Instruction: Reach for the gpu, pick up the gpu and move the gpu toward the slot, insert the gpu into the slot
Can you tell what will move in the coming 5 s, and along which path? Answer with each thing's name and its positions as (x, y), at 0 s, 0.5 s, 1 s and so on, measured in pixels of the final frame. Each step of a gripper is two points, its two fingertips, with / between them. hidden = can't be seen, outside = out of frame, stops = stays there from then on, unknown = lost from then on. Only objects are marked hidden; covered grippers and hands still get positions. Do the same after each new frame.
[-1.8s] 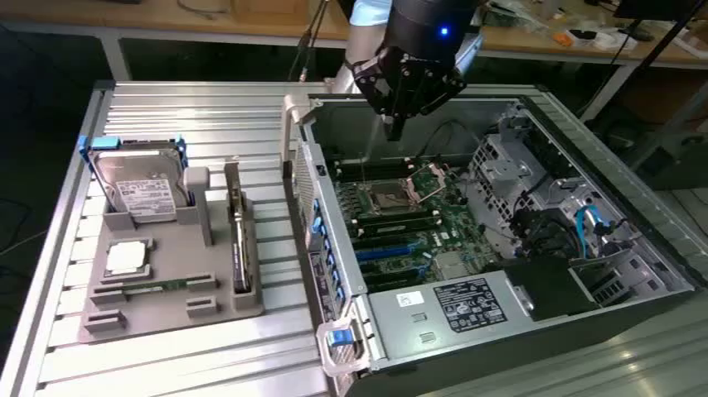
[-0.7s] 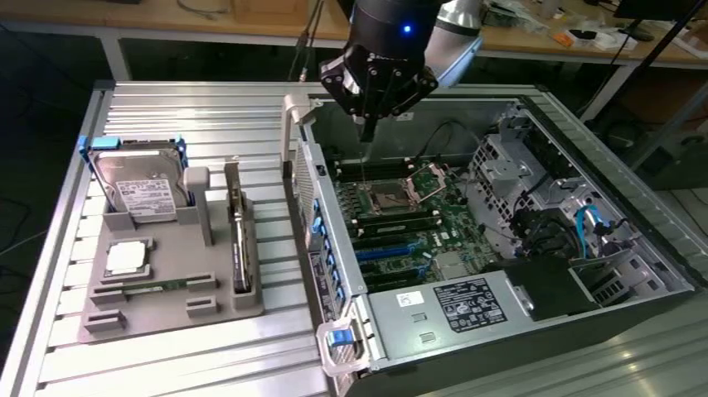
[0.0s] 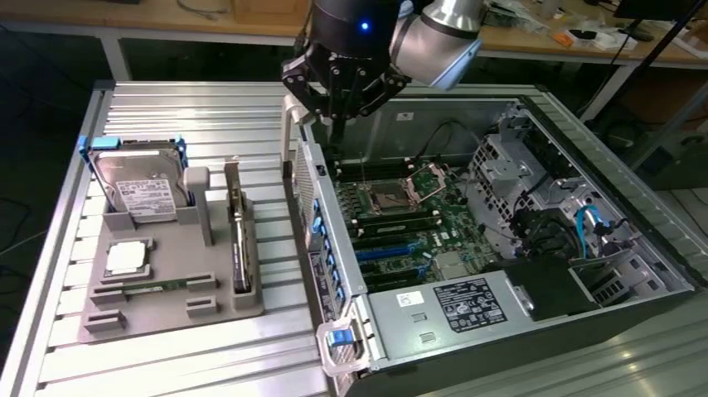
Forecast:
gripper: (339, 138)/(338, 138) (311, 139)/(311, 139) (290, 140)/(289, 140) (275, 141)/(274, 141) (250, 142)/(249, 142) (224, 144)/(224, 144) (224, 144)/(224, 144) (224, 144)/(224, 144) (226, 144)/(222, 144) (235, 144)/(213, 144) (245, 143)/(202, 144)

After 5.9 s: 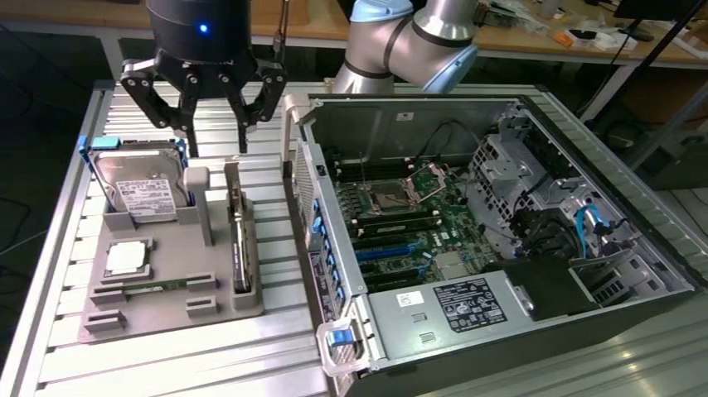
gripper: (241, 148)/(198, 152) (242, 160)/(199, 164) (243, 171)/(200, 177) (244, 182)/(201, 187) (245, 187)/(202, 193) (245, 194)/(204, 200) (246, 200)/(205, 206) (247, 206)/(206, 212) (247, 213)/(207, 219) (248, 219)/(208, 225) (248, 224)/(209, 230)

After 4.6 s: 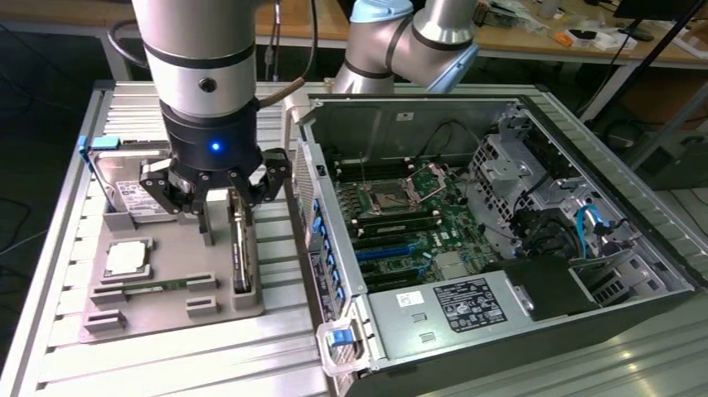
gripper: (248, 220)/(208, 226) (248, 225)/(210, 231) (252, 229)/(214, 234) (257, 233)/(220, 238) (259, 237)/(223, 242) stops

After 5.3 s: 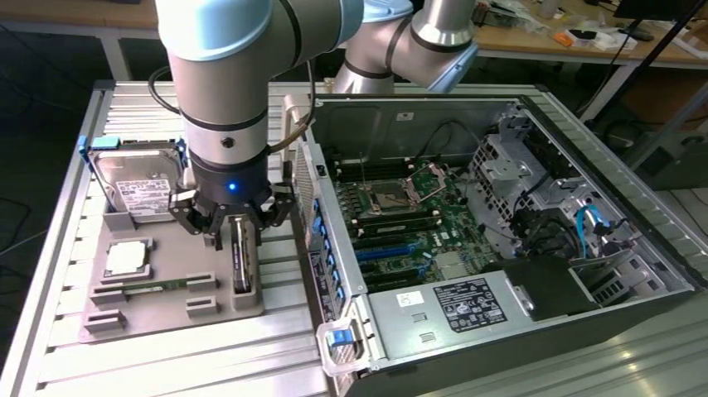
graphics card: (240, 239) (240, 239) (240, 239) (240, 239) (240, 239) (240, 238) (239, 235) (238, 230) (237, 223) (236, 214) (235, 203)
gripper: (258, 240)/(224, 244) (258, 240)/(224, 244) (257, 240)/(226, 244) (249, 242)/(235, 243) (248, 242)/(235, 243) (248, 242)/(235, 243) (248, 238)/(235, 240) (247, 233)/(234, 234) (247, 227)/(233, 228) (246, 217)/(231, 218) (245, 205)/(230, 206)

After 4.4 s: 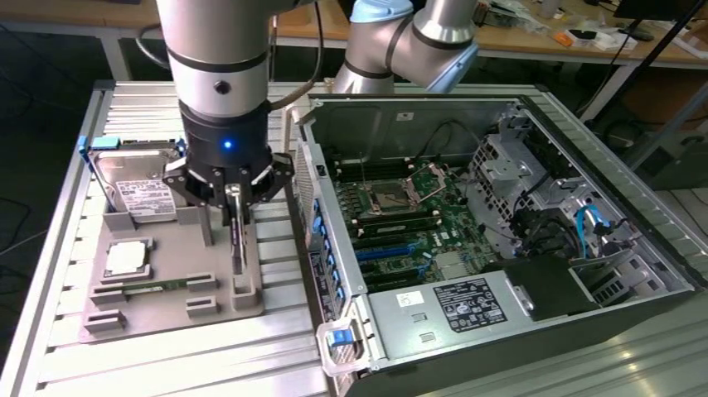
graphics card: (237, 216) (235, 205) (234, 194) (233, 184) (231, 173) (230, 163) (228, 151) (227, 138) (226, 125) (224, 112) (228, 104)
gripper: (246, 219)/(232, 220) (245, 207)/(230, 208) (244, 194)/(228, 196) (242, 182)/(226, 183) (242, 172)/(225, 173) (240, 161)/(223, 162) (238, 150)/(221, 151) (237, 140)/(219, 141) (236, 123)/(216, 124) (234, 103)/(213, 104) (234, 101)/(214, 102)

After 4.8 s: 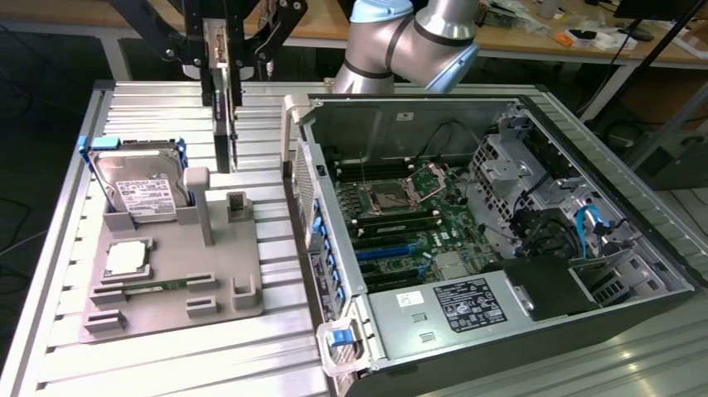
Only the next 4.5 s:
graphics card: (223, 105) (236, 104) (253, 104) (267, 104) (285, 104) (308, 107) (333, 109) (357, 111) (388, 112) (406, 112)
gripper: (234, 102)/(213, 102) (241, 101)/(221, 101) (261, 101)/(242, 101) (276, 101)/(257, 101) (293, 101)/(275, 101) (317, 101)/(299, 101) (342, 101)/(324, 101) (366, 100)/(350, 101) (388, 100)/(372, 101) (418, 100)/(403, 100)

